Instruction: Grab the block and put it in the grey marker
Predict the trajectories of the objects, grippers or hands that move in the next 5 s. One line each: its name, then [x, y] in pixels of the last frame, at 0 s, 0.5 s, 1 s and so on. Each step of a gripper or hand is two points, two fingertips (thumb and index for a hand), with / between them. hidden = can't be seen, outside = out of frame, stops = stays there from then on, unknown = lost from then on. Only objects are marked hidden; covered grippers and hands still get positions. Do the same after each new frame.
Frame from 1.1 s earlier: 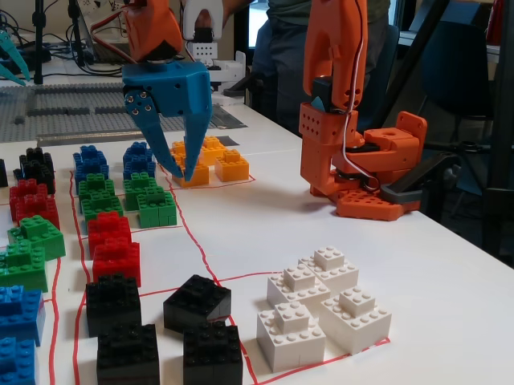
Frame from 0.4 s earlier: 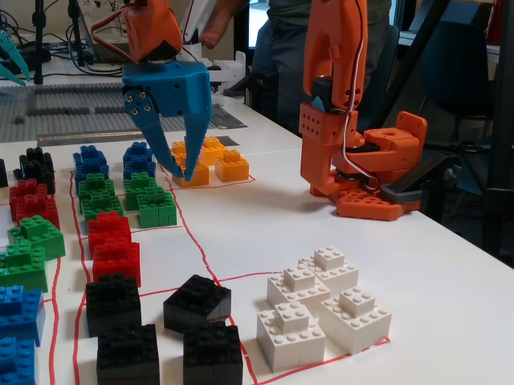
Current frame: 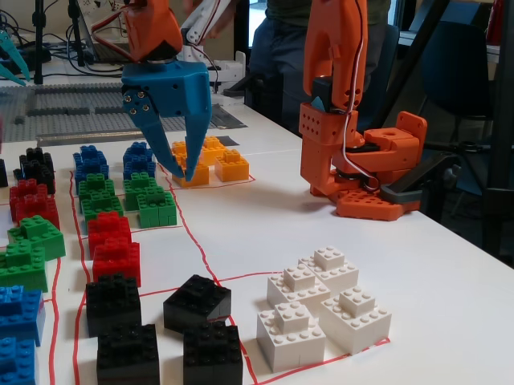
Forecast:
red block: [116, 263] [116, 263] [116, 263] [116, 263] [116, 263] [116, 263] [116, 263] [127, 230] [143, 174] [160, 118] [182, 103]
gripper: [185, 179]/[185, 179] [187, 182]/[187, 182] [193, 189]/[160, 190] [177, 204]/[120, 205] [163, 230]/[99, 233] [152, 254]/[94, 260] [149, 261]/[97, 267] [145, 257]/[114, 260] [161, 189]/[130, 188] [173, 109]/[148, 106] [199, 92]/[181, 90]

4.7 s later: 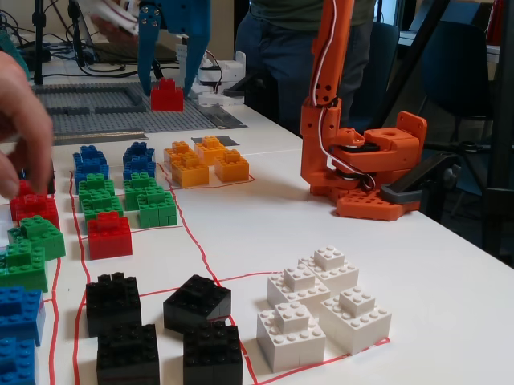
red block: [167, 95] [192, 108] [210, 119] [207, 125] [211, 129] stops
green block: [37, 238] [36, 239] [35, 240] [35, 240] [35, 240] [35, 240] [33, 240] [28, 240] stops
hand on the left: [10, 194]/[40, 189] outside outside outside outside [37, 233]/[59, 226] outside outside outside outside outside
gripper: [183, 99]/[162, 97] [211, 97]/[193, 96] [217, 117]/[202, 116] [219, 124]/[204, 123] [225, 125]/[210, 124] [227, 118]/[193, 118] [224, 93]/[207, 93] [196, 119]/[196, 119] [190, 146]/[190, 146] [190, 154]/[190, 154] [191, 155]/[191, 155]

